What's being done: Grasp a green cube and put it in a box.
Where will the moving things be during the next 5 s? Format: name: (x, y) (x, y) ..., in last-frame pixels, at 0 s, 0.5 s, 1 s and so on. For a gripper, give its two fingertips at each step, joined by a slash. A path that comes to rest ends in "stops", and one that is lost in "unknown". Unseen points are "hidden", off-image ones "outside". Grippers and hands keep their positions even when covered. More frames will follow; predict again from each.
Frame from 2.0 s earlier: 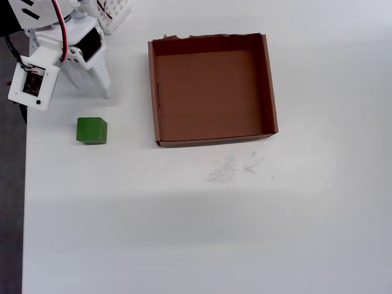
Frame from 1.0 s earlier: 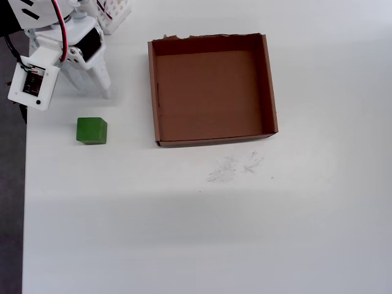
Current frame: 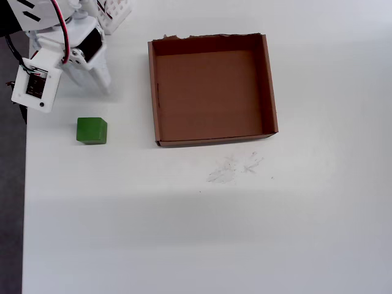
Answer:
green cube: (92, 130) (92, 130) (92, 130) (92, 130) (92, 129) (92, 127) (92, 124) (124, 129) (194, 91) (198, 78) (198, 78)
gripper: (83, 87)/(91, 90) (72, 110)/(89, 114) (69, 136)/(89, 138) (73, 147)/(96, 148) (78, 148)/(95, 149) (83, 147)/(90, 147) (82, 139)/(89, 139) (111, 142)/(119, 142) (184, 107)/(192, 106) (189, 89)/(198, 87) (175, 110)/(190, 108)

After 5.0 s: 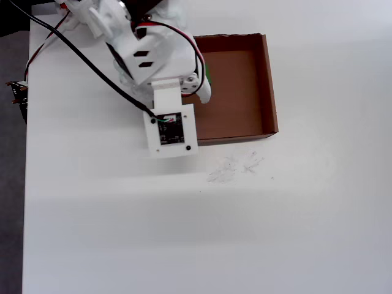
gripper: (175, 110)/(190, 108) (90, 120)/(99, 120) (80, 97)/(86, 97) (80, 88)/(86, 88) (80, 86)/(87, 87) (80, 86)/(87, 87) (80, 86)/(86, 87) (80, 86)/(90, 87) stops

